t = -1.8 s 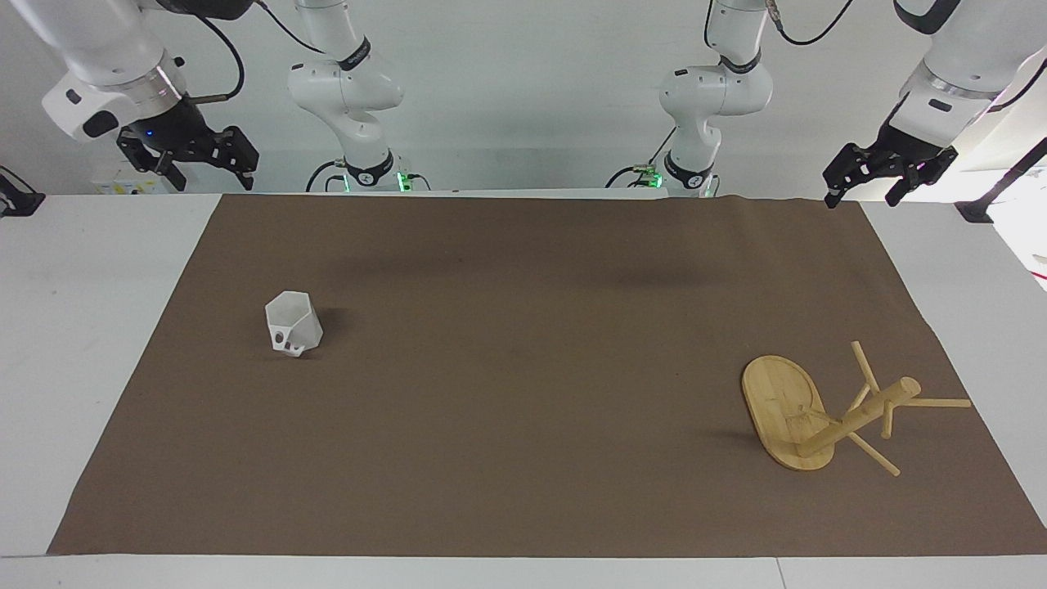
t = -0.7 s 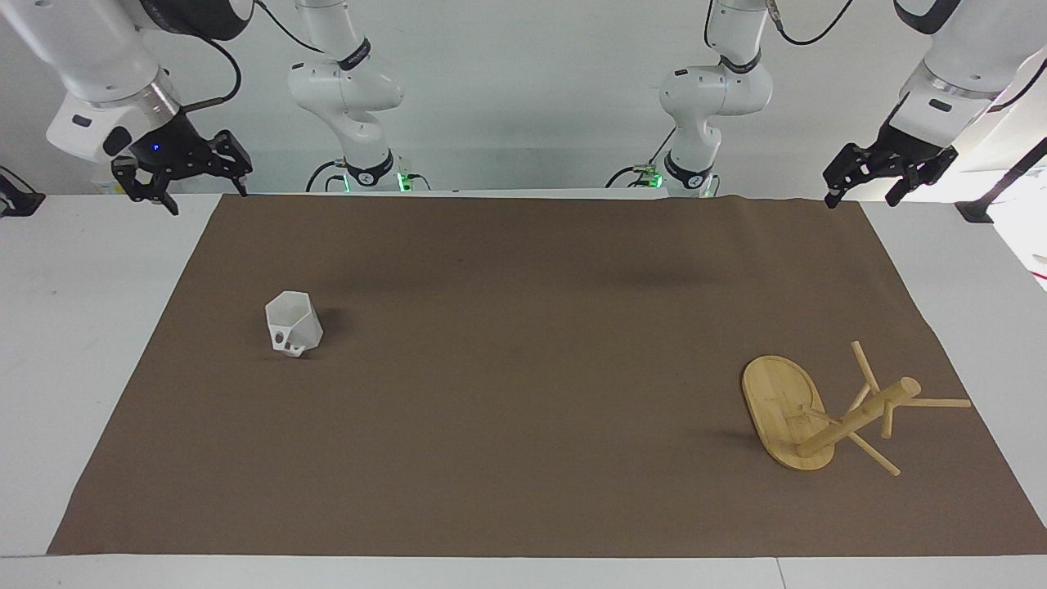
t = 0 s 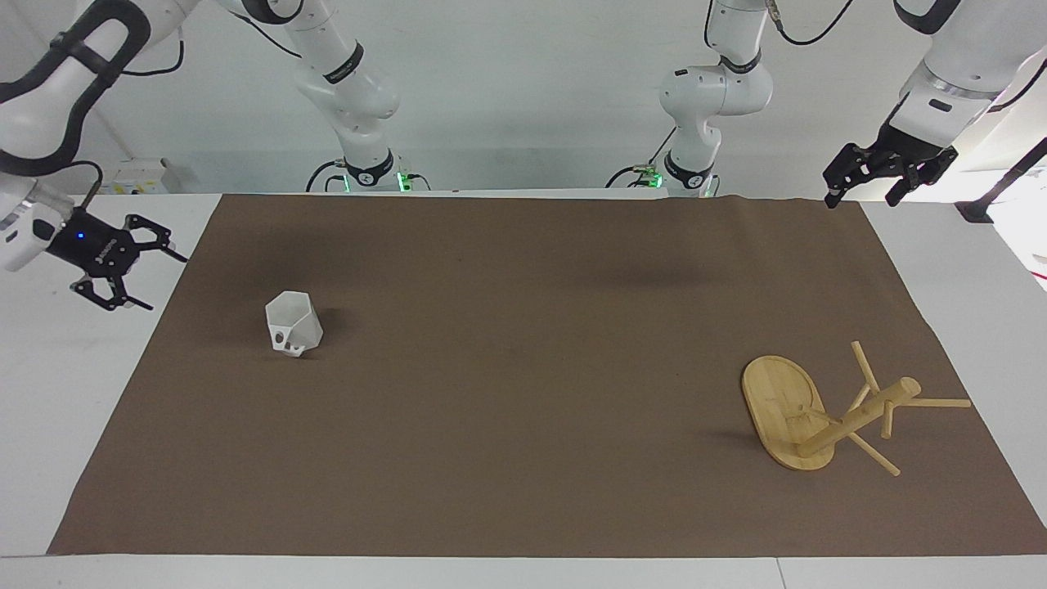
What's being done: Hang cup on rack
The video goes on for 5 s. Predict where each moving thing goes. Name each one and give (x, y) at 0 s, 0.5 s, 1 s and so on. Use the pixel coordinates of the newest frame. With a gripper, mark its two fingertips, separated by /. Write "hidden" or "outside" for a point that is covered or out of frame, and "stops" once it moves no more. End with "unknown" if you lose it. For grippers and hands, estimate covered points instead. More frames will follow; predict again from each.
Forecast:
white faceted cup: (293, 322) (293, 322) (293, 322) (293, 322) (293, 322) (294, 322) (307, 321) (407, 330) (515, 325) (570, 303) (588, 288)
robot's left gripper: (834, 202)/(891, 200) (834, 202)/(891, 200) (834, 202)/(891, 200) (834, 202)/(891, 200) (834, 202)/(891, 200) (834, 202)/(891, 200) (834, 202)/(891, 200) (834, 202)/(891, 200) (792, 200)/(850, 200) (660, 228)/(712, 222) (614, 249)/(659, 238)
robot's right gripper: (151, 306)/(183, 262) (221, 346)/(239, 303) (270, 342)/(285, 302) (283, 339)/(299, 301) (283, 346)/(300, 308) (295, 344)/(311, 306) (316, 341)/(326, 309) (397, 354)/(402, 320) (538, 349)/(541, 311) (576, 326)/(581, 288) (593, 311)/(596, 274)

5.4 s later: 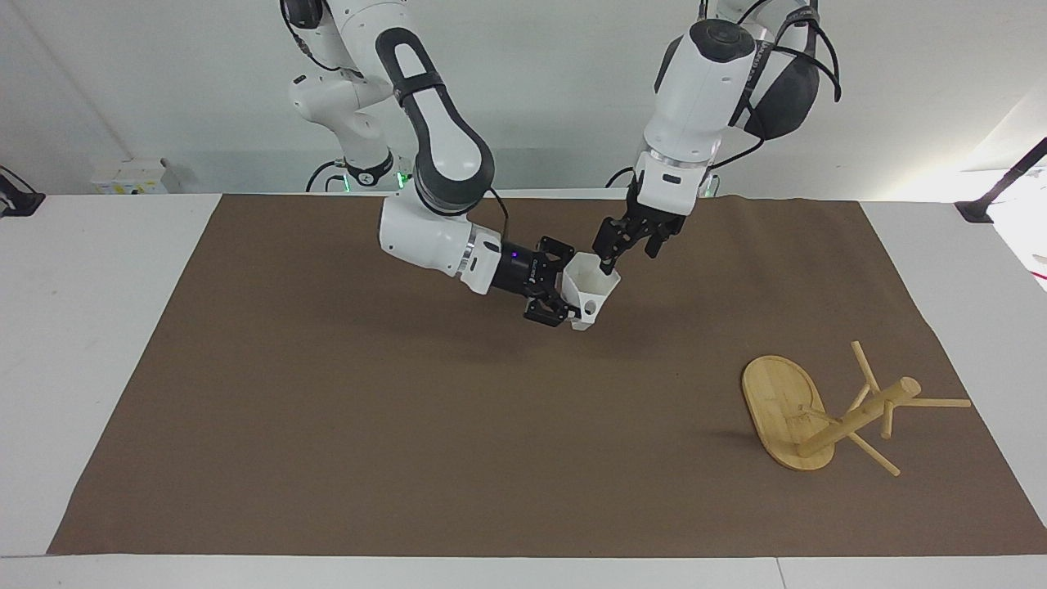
white faceted cup: (587, 290) (587, 290) (587, 294) (599, 304) (644, 348) (699, 356) (715, 376) (746, 397) (777, 416) (792, 421) (805, 427)
robot's left gripper: (608, 272)/(649, 256) (601, 280)/(615, 274) (601, 276)/(603, 275) (617, 287)/(619, 286) (656, 334)/(657, 333) (703, 332)/(703, 332) (718, 358)/(719, 358) (763, 385)/(764, 384) (779, 393)/(779, 392) (800, 395)/(802, 393) (805, 373)/(817, 350)
robot's right gripper: (591, 313)/(595, 276) (589, 315)/(594, 278) (585, 317)/(591, 278) (488, 346)/(506, 297) (331, 367)/(355, 323) (227, 354)/(270, 312) (187, 255)/(244, 240) (176, 186)/(237, 185) (175, 192)/(235, 193) stops

